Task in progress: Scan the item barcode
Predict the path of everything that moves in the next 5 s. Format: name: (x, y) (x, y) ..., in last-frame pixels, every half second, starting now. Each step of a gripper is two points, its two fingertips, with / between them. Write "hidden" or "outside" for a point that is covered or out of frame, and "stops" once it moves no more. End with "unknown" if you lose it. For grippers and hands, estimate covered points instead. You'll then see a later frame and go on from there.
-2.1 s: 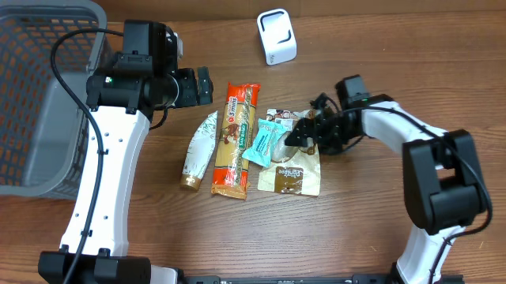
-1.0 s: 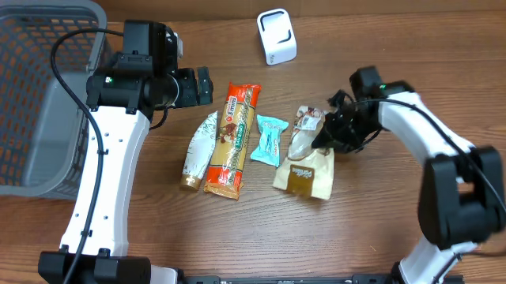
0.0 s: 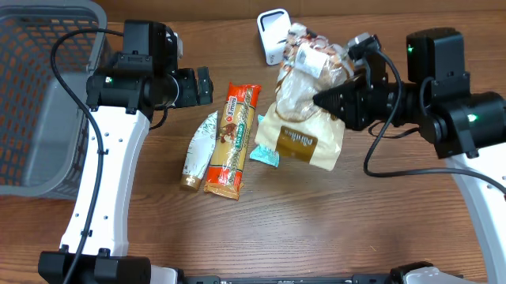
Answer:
beige and brown snack pouch: (307, 96) (312, 58) (318, 21) (307, 26) (303, 24) (304, 24) (318, 49) (366, 94) (403, 132) (396, 139) (396, 139)
robot's right gripper: (317, 98)/(319, 97) (319, 32)/(320, 32) (317, 17)/(317, 16) (304, 28)/(304, 27) (301, 26)/(301, 25) (302, 26)/(302, 25) (325, 49)/(325, 48) (414, 83)/(415, 83) (413, 127)/(422, 137) (401, 97)/(429, 115) (274, 102)/(300, 106)

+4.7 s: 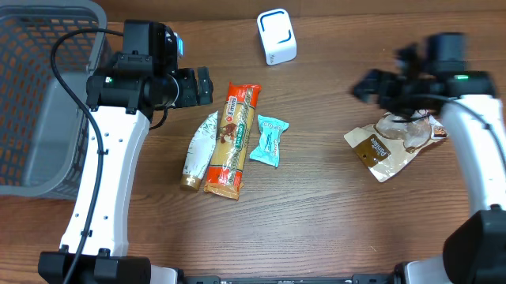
small teal packet: (270, 140) (270, 140) (270, 140) (274, 138) (277, 137) (277, 137) (273, 137) (284, 133) (312, 120) (316, 121) (304, 129)
robot's right gripper: (353, 91)/(382, 101) (250, 120)/(275, 123) (230, 142)/(254, 144) (262, 152)/(287, 155) (290, 115)/(318, 118) (279, 131)/(300, 129) (285, 133)/(288, 133) (300, 129)/(300, 129) (324, 111)/(324, 111) (310, 120)/(314, 118) (271, 163)/(286, 150)

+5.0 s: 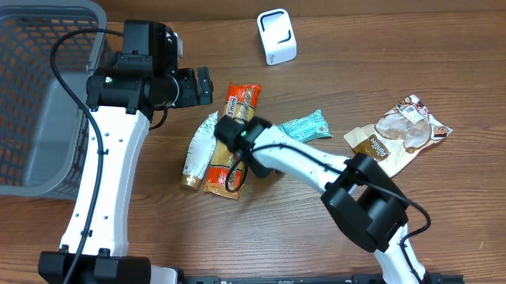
small teal packet: (304, 129) (305, 131) (304, 132) (305, 132) (309, 137) (302, 140) (293, 142) (290, 142) (288, 143) hidden (307, 132)
robot's right gripper: (271, 163)/(286, 150) (311, 111)/(311, 111) (311, 129)/(311, 129) (297, 131)/(315, 130) (292, 141)/(319, 134) (265, 170)/(279, 147) (249, 153)/(268, 141) (243, 132)/(262, 129) (250, 147)/(270, 143) (287, 158)/(310, 153) (302, 122)/(330, 119)

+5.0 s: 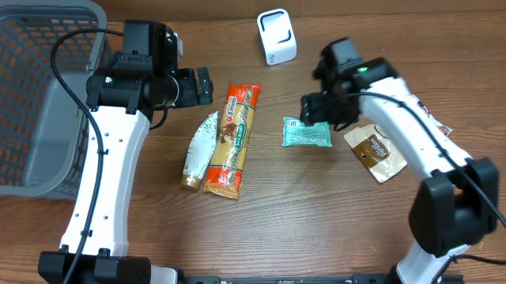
small teal packet: (307, 132) (307, 132) (307, 132) (307, 132) (307, 132) (307, 132) (296, 133) (282, 133) (289, 117) (297, 102) (299, 43)
robot's right gripper: (302, 122)/(330, 119) (321, 112)/(349, 115) (316, 127)/(343, 130) (314, 128)/(341, 131) (313, 128)/(341, 131) (310, 131)/(335, 134) (302, 129)/(317, 132) (296, 134)/(296, 134) (303, 113)/(303, 113) (313, 99)/(313, 99) (316, 47)/(316, 47)

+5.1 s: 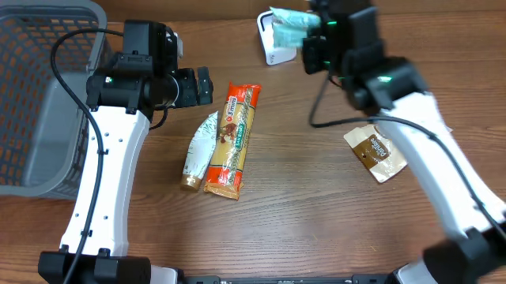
small teal packet: (299, 28) (291, 6) (286, 12) hidden hidden hidden hidden (419, 167) (421, 172) stops
robot's right gripper: (312, 33)/(312, 33) (300, 5)/(300, 5) (290, 19)/(290, 19) (290, 19)/(290, 19) (307, 26)/(307, 26) (396, 77)/(396, 77) (424, 131)/(436, 137) (409, 86)/(430, 97) (264, 90)/(290, 93) (235, 128)/(259, 132) (241, 139)/(245, 140)

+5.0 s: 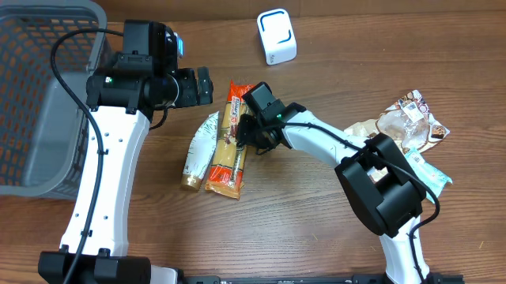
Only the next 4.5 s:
orange spaghetti pack: (232, 140) (277, 145) (300, 145) (296, 146) (297, 147) (299, 147) (301, 146) (302, 144) (292, 140) (279, 157)
robot's right gripper: (241, 139)/(245, 140) (278, 141)/(279, 141) (292, 145)/(298, 142) (231, 176)/(250, 163) (270, 132)/(302, 123) (281, 146)/(315, 134) (294, 156)/(318, 151) (309, 154)/(315, 153) (299, 152)/(304, 149) (264, 178)/(283, 163)

